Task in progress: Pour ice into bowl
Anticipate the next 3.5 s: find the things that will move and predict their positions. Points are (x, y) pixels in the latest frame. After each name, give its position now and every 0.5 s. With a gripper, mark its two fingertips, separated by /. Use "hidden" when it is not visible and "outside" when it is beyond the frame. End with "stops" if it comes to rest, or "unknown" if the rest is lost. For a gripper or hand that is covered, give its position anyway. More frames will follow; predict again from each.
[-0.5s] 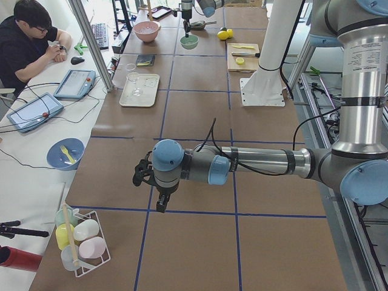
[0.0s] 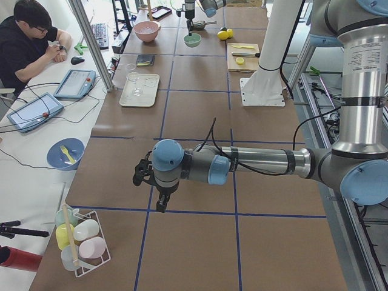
robot's right gripper: (190, 37)/(190, 36) (190, 37)/(190, 37) (186, 33)/(185, 31) (183, 13)/(181, 8) (190, 3)/outside (192, 4)/outside stops

